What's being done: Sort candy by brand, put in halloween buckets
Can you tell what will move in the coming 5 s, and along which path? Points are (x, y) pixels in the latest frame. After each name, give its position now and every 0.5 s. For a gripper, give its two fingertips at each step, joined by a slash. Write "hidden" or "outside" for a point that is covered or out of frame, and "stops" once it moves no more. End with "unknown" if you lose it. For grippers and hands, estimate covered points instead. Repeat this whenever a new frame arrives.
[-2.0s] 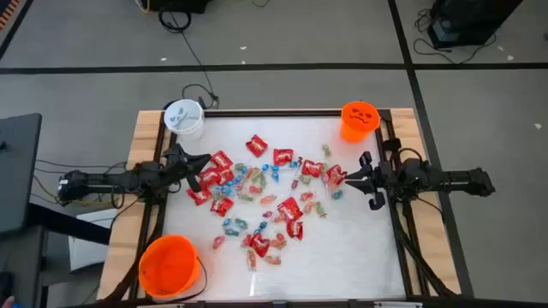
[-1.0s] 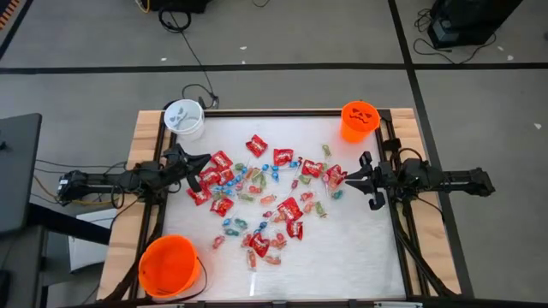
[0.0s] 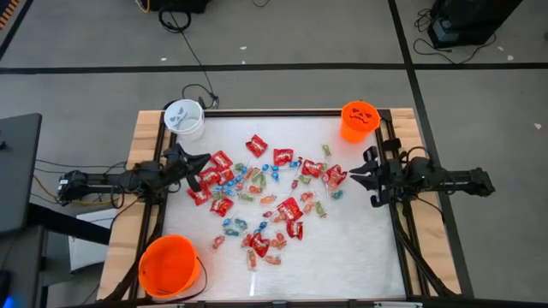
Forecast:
robot's left gripper: (211, 156)/(211, 157) (210, 154)/(210, 155) (213, 156)/(214, 158) (219, 156)/(220, 158) (219, 154)/(219, 155) (217, 151)/(218, 153) (217, 151)/(218, 152) (218, 152)/(219, 154) (222, 157)/(223, 158) (224, 150)/(225, 151) (223, 145)/(224, 146)
robot's right gripper: (351, 175)/(350, 170) (345, 162)/(346, 158) (343, 144)/(346, 141) (326, 145)/(331, 140) (327, 153)/(332, 147) (326, 152)/(327, 151) (348, 109)/(349, 109) (361, 113)/(362, 112) (358, 122)/(363, 119) (337, 121)/(343, 116) (310, 164)/(313, 157)

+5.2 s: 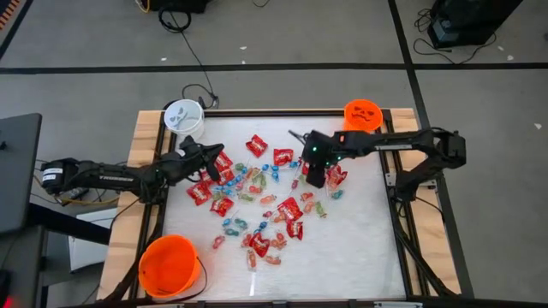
robot's left gripper: (224, 145)/(225, 147) (225, 146)/(226, 147) (223, 141)/(224, 143) (225, 138)/(226, 140) (224, 136)/(225, 137) (222, 129)/(223, 131) (238, 123)/(239, 125) (246, 126)/(247, 127) (257, 130)/(258, 132) stops
robot's right gripper: (307, 173)/(310, 166) (305, 184)/(307, 176) (305, 175)/(305, 174) (316, 144)/(316, 144) (343, 114)/(343, 114) (354, 117)/(354, 117) (353, 124)/(354, 122) (351, 115)/(356, 113) (331, 126)/(334, 123) (318, 155)/(320, 151) (325, 170)/(329, 163)

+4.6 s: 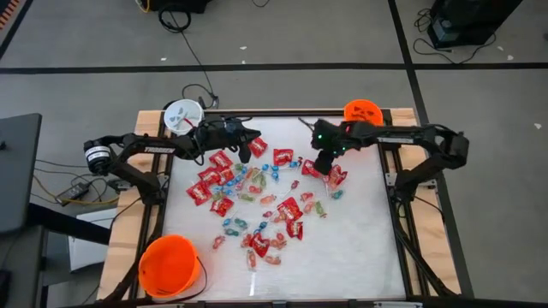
red Skittles packet: (313, 169) (305, 165) (298, 162) (297, 155) stops
robot's right gripper: (321, 158)/(324, 154) (325, 171)/(329, 164) (309, 158)/(309, 157) (322, 121)/(322, 120) (350, 110)/(350, 110) (364, 115)/(364, 115) (359, 122)/(362, 121) (349, 116)/(354, 112) (333, 169)/(338, 165) (332, 189)/(336, 185) (328, 188)/(331, 185)

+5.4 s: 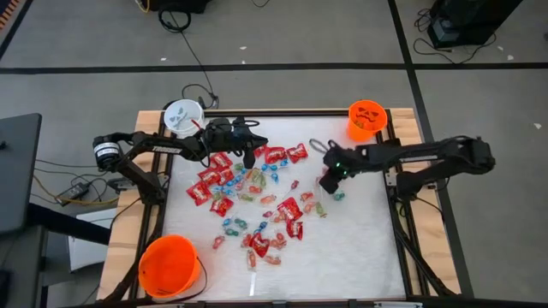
robot's right gripper: (326, 174)/(326, 173) (343, 128)/(343, 127) (359, 114)/(359, 114) (359, 113)/(360, 112) (355, 125)/(356, 124) (354, 116)/(361, 114) (336, 130)/(344, 125) (324, 185)/(327, 178) (333, 201)/(334, 193) (338, 201)/(339, 192) (327, 186)/(327, 186)

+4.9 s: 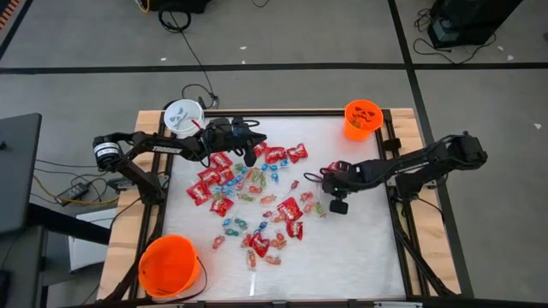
robot's left gripper: (266, 136)/(267, 138) (266, 136)/(267, 138) (267, 137)/(267, 138) (268, 141)/(269, 142) (269, 142)/(269, 144) (272, 160)/(272, 161) (275, 166)/(275, 168) (275, 165)/(275, 167) stops
robot's right gripper: (330, 191)/(330, 190) (334, 118)/(334, 118) (361, 112)/(361, 112) (357, 119)/(360, 118) (352, 110)/(356, 108) (318, 144)/(321, 140) (308, 193)/(309, 187) (307, 201)/(309, 190) (307, 200)/(309, 190) (300, 194)/(300, 193) (317, 143)/(317, 142)

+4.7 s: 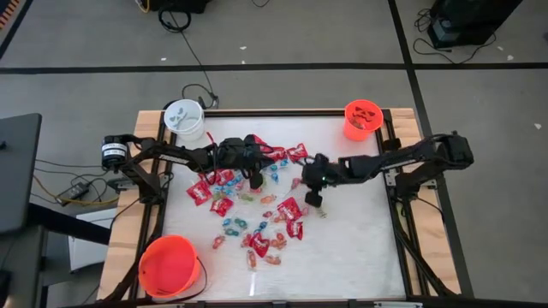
robot's right gripper: (301, 182)/(302, 180) (335, 135)/(336, 134) (351, 113)/(352, 112) (369, 115)/(370, 114) (353, 126)/(355, 125) (351, 122)/(358, 119) (344, 122)/(352, 118) (320, 154)/(325, 148) (312, 199)/(314, 191) (323, 211)/(326, 203) (322, 199)/(322, 198)

